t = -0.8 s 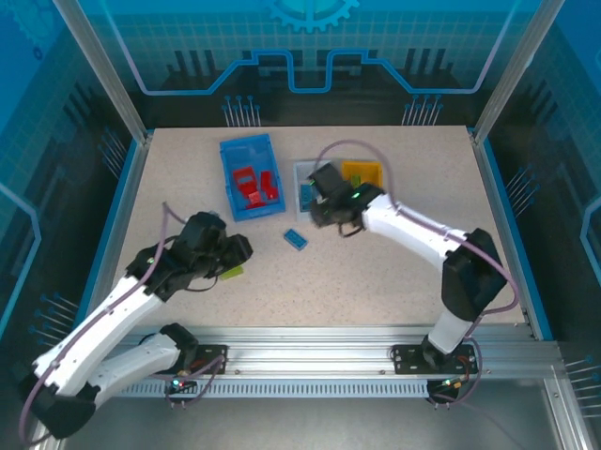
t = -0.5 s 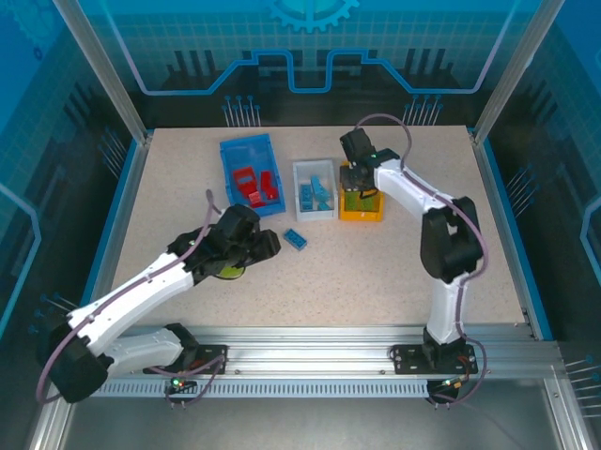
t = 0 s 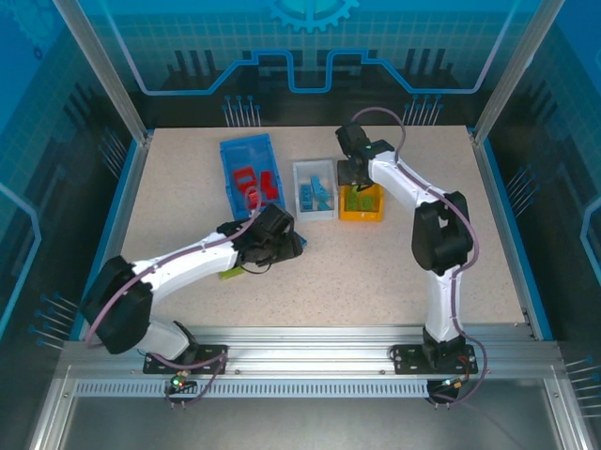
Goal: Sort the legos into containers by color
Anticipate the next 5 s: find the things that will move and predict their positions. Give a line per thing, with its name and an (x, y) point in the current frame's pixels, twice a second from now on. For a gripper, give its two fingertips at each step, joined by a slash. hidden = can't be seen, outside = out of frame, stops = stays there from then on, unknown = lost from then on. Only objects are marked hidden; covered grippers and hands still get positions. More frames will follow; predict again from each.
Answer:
blue lego brick: (295, 239) hidden hidden hidden (318, 210) (317, 203) (316, 196) (312, 199) stops
robot's left gripper: (274, 254)/(295, 248) (285, 245)/(308, 236) (290, 243)/(299, 240) (308, 206)/(317, 203) (316, 214)/(325, 211) (313, 204)/(322, 201) (306, 192)/(321, 187) (294, 186)/(314, 179) (188, 232)/(206, 219) (160, 273)/(177, 259) (160, 278)/(178, 263)
robot's right gripper: (346, 177)/(362, 176) (339, 195)/(358, 192) (350, 206)/(370, 204) (356, 208)/(375, 206) (361, 207)/(380, 206) (361, 208)/(381, 207) (361, 210)/(381, 209) (347, 218)/(367, 216) (256, 289)/(269, 266) (233, 278)/(244, 255) (230, 269)/(234, 261)

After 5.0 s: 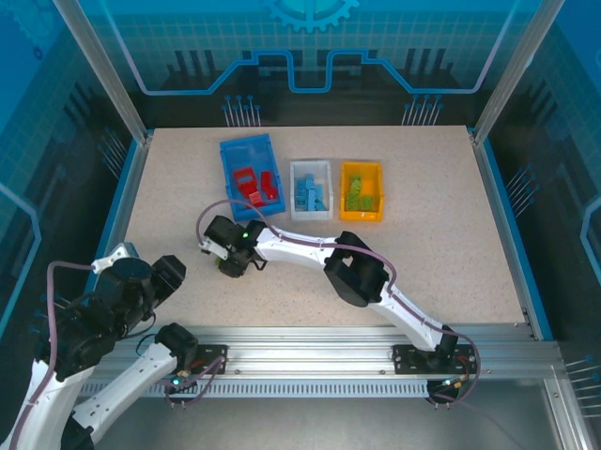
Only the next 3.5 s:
lime green lego block: (225, 263) hidden hidden (364, 192) stops
robot's left gripper: (161, 278)/(178, 263) (185, 273)/(204, 259) (284, 243)/(303, 236) (294, 239)/(314, 234) (284, 239)/(306, 232) (193, 239)/(225, 222) (181, 231)/(215, 226) (189, 217)/(221, 214)
robot's right gripper: (230, 269)/(234, 261) (271, 235)/(278, 229) (360, 191)/(369, 192) (354, 185)/(371, 189) (359, 175)/(377, 178) (414, 216)/(454, 223) (403, 237)/(437, 237) (389, 220)/(421, 216)

